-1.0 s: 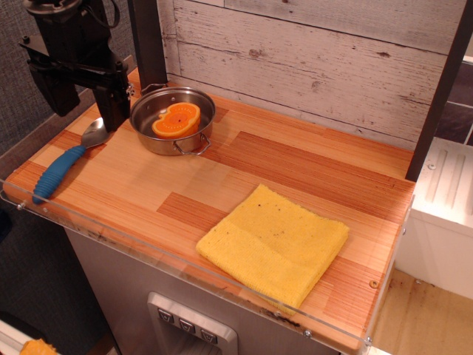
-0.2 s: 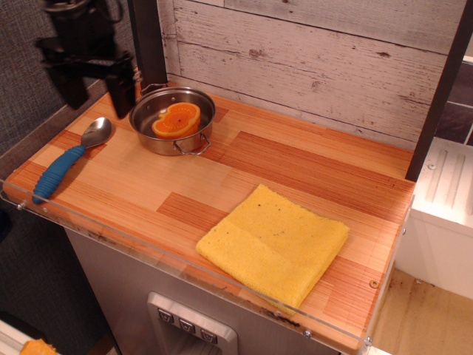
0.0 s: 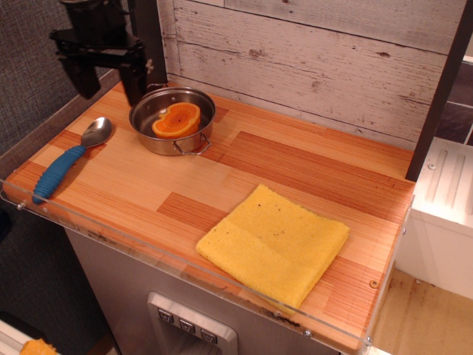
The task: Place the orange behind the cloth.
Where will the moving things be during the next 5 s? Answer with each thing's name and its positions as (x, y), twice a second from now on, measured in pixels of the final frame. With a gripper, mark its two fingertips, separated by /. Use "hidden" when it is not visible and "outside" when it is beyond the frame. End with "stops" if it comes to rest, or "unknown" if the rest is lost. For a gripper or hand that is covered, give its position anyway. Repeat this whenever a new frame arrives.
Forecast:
orange toy fruit half: (177, 122) (177, 122) (177, 122) (174, 123) (172, 124) (167, 127) (176, 119) (202, 118) (276, 136) (295, 159) (282, 161)
black robot gripper: (90, 96)/(135, 104) (116, 96)/(160, 104) (131, 103)/(174, 112) (139, 116)/(181, 125) (146, 129)/(188, 138) (146, 137)/(182, 144) (157, 129)/(191, 138) (181, 126)/(217, 139) (255, 143)/(290, 157) (271, 166)/(310, 184) (254, 152)/(301, 168)

